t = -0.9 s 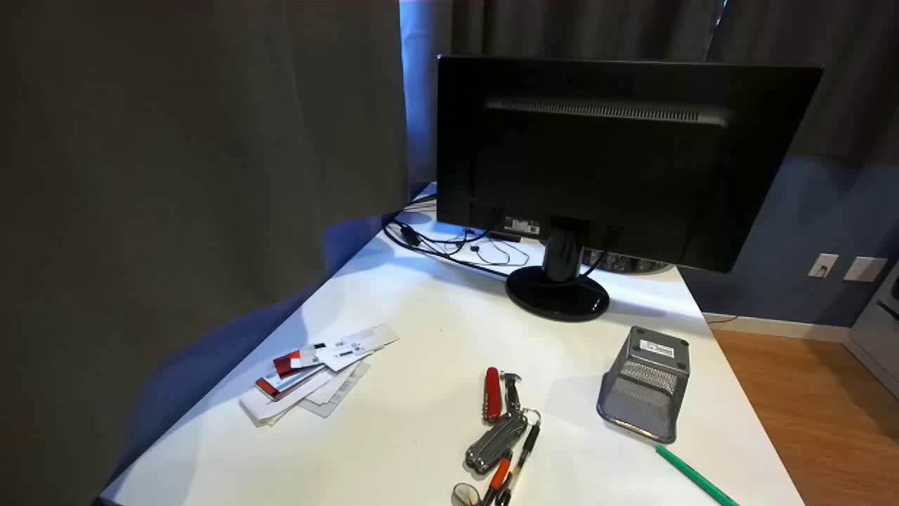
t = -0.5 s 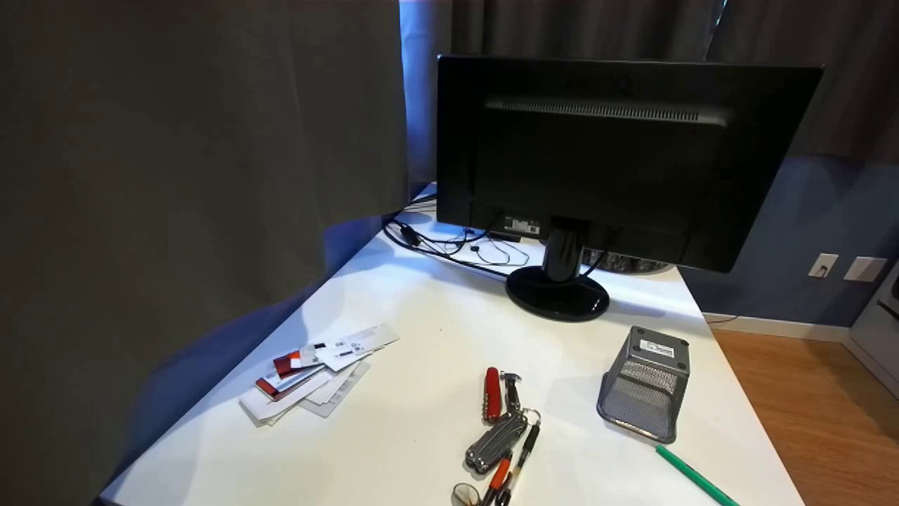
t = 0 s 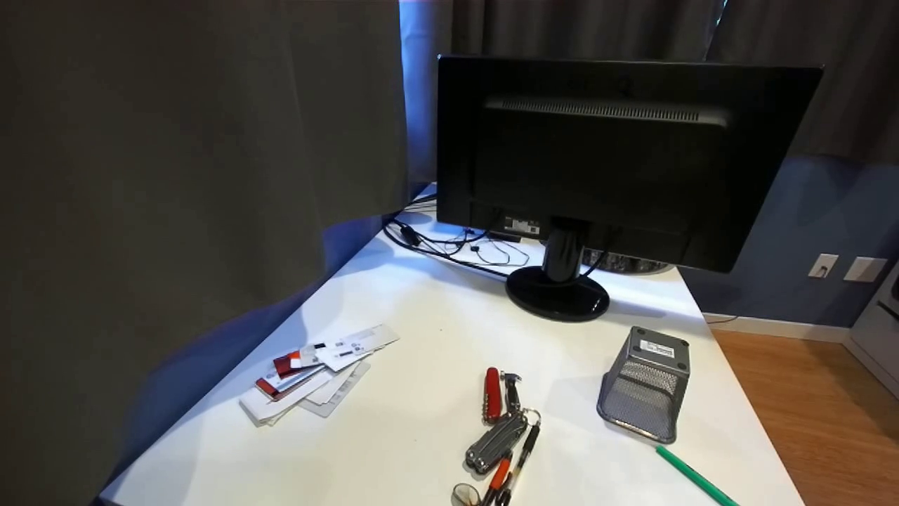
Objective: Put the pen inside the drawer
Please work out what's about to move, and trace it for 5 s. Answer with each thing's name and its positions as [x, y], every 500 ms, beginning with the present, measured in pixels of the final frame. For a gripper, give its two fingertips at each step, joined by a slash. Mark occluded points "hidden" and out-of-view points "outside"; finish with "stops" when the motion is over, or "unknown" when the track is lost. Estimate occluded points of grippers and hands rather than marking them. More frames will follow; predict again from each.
green pen: [702, 481] [702, 481] [702, 481] [702, 481] [702, 481] [702, 481] [702, 481] [706, 479] [708, 478] [721, 475] [762, 468]
gripper: outside outside outside [846, 403]/[845, 449] [779, 435]/[771, 485] [740, 439]/[721, 484] [724, 446]/[702, 483] [716, 467]/[706, 482] [717, 479]/[707, 493] [715, 479]/[710, 483] [747, 459]/[742, 462]

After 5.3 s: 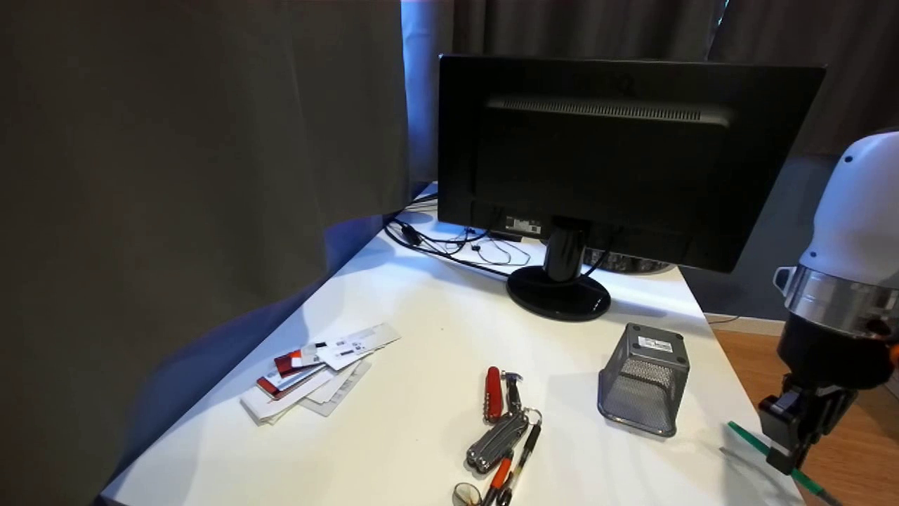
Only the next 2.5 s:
green pen: [784, 464] [855, 488] [885, 496] hidden hidden hidden
gripper: [785, 465]/[779, 468] [876, 501]/[869, 504] outside outside/[889, 501] outside/[880, 461] outside/[895, 417]

